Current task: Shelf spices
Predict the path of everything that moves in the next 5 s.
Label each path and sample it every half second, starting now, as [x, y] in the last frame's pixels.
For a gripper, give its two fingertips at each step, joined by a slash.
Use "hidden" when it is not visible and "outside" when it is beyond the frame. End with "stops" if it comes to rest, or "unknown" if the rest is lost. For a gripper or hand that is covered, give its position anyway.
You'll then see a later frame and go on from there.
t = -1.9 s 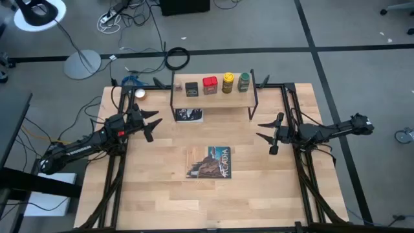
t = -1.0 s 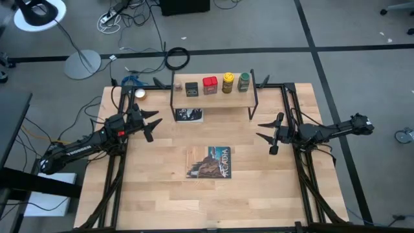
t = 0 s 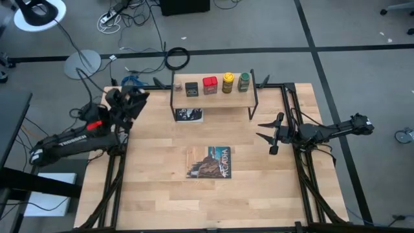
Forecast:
small clear spice shaker: [179, 87] [179, 87] [179, 87] [179, 87] hidden hidden hidden [170, 80] [175, 102] [188, 128] hidden
robot's left gripper: [151, 91]/[148, 99] [188, 79]/[190, 87] [180, 78]/[185, 89] [175, 74]/[182, 88] [175, 80]/[182, 92] [178, 82]/[182, 89] [177, 82]/[180, 88] [172, 72]/[176, 78] [179, 96]/[181, 104] [194, 130]/[195, 137] [196, 137]/[197, 144]

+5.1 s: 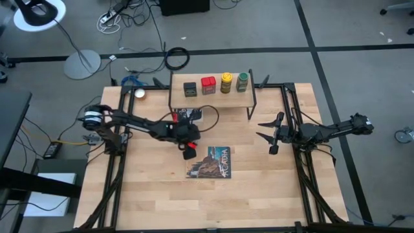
robot's left gripper: [196, 137]/[197, 144] [196, 135]/[197, 142] [194, 134]/[196, 140] [195, 134]/[197, 141] [194, 134]/[197, 144] [195, 133]/[199, 143] [195, 116]/[200, 127] [185, 106]/[191, 118] [184, 96]/[191, 108] [182, 83]/[190, 94] [188, 79]/[194, 91]
robot's right gripper: [256, 132]/[258, 124] [256, 132]/[258, 124] [256, 132]/[258, 124] [256, 132]/[258, 124] [256, 132]/[258, 124] [256, 132]/[258, 124] [256, 132]/[258, 124] [256, 132]/[258, 124] [256, 132]/[258, 124] [262, 122]/[262, 116] [264, 122]/[263, 116]

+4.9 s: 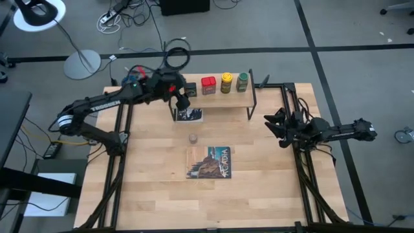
black spice tin: [190, 89] [190, 89] [191, 89] [192, 89] [195, 89] [202, 93] [211, 114] hidden hidden hidden hidden
robot's left gripper: [186, 79]/[192, 91] [191, 80]/[196, 92] [189, 78]/[194, 90] [192, 87]/[194, 96] [195, 85]/[197, 90] [206, 91]/[207, 96] [212, 119]/[213, 124] [215, 137]/[216, 142] [214, 138]/[215, 143] [212, 139]/[212, 143] [211, 135]/[212, 143]

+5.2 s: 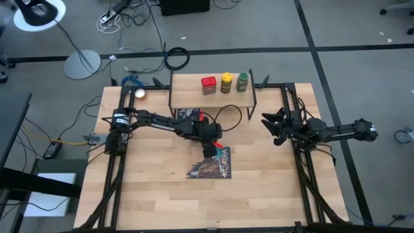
red-lidded spice tin: [208, 85] [208, 85] [208, 85] [208, 85] [209, 85] [210, 85] [212, 86] [222, 106] [232, 127] [232, 134] [230, 137]
robot's left gripper: [212, 133]/[214, 143] [212, 105]/[216, 117] [205, 80]/[212, 94] [201, 73]/[209, 86] [205, 79]/[212, 92] [207, 81]/[211, 89] [210, 78]/[214, 85] [217, 98]/[220, 106] [233, 121]/[235, 129] [231, 132]/[232, 139] [230, 131]/[231, 139]

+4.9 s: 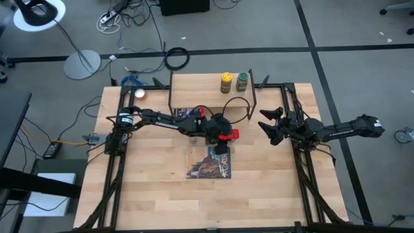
yellow-lidded spice jar: [226, 83] [226, 83] [226, 83] [227, 83] [226, 82] [224, 81] [222, 80] [211, 90] [193, 108] [181, 124] [182, 129]
robot's left gripper: [230, 131]/[231, 139] [231, 128]/[233, 141] [233, 105]/[236, 119] [220, 76]/[230, 88] [225, 77]/[235, 89] [227, 72]/[236, 81] [229, 74]/[235, 80] [201, 75]/[206, 83] [191, 98]/[197, 106] [181, 117]/[186, 124] [181, 122]/[186, 128]

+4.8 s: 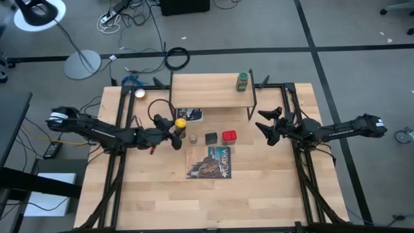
green-lidded spice jar: [242, 82] [242, 82] [242, 82] [242, 82] [242, 82] [241, 82] [241, 81] [241, 83] [238, 93] [244, 110] [250, 126]
robot's left gripper: [180, 121]/[185, 127] [183, 123]/[189, 128] [181, 118]/[191, 126] [176, 104]/[187, 113] [160, 94]/[172, 104] [161, 96]/[173, 107] stops
robot's right gripper: [255, 123]/[258, 112] [255, 123]/[257, 112] [254, 124]/[257, 113] [256, 111]/[261, 101] [245, 96]/[255, 87] [236, 86]/[247, 79] [235, 77]/[246, 71] [235, 79]/[241, 75] [233, 92]/[238, 88] [248, 107]/[255, 102] [245, 123]/[252, 120]

